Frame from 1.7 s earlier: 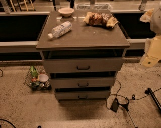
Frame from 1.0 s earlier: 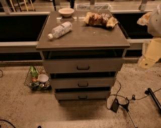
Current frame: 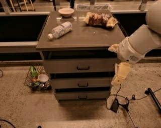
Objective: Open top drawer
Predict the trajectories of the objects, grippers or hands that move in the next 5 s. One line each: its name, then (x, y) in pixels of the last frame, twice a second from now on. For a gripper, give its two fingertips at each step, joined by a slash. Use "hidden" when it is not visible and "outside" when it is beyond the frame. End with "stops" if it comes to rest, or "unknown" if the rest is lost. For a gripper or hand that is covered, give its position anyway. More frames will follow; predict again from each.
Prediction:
robot gripper with yellow fingers: (109, 49)/(113, 84) (108, 50)/(112, 85) (105, 51)/(110, 85) (101, 53)/(108, 85) (97, 54)/(104, 82) (97, 55)/(104, 83) (96, 55)/(103, 82) (96, 55)/(102, 81) (96, 54)/(102, 79) (96, 56)/(100, 77) (95, 58)/(99, 75)

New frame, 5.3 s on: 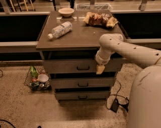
gray drawer with black handle: (83, 62) (83, 64) (84, 66) (84, 66) (84, 66) (84, 66) (84, 66) (84, 67) (84, 70) (84, 73) (85, 75)
robot gripper with yellow fingers: (95, 59)/(98, 73) (95, 63)/(97, 72) (96, 66)/(98, 74) (96, 66)/(98, 74) (96, 66)/(98, 74) (95, 65)/(100, 80) (94, 63)/(102, 87) (93, 66)/(102, 89) (94, 72)/(99, 88) (94, 79)/(98, 86) (95, 81)/(98, 89)

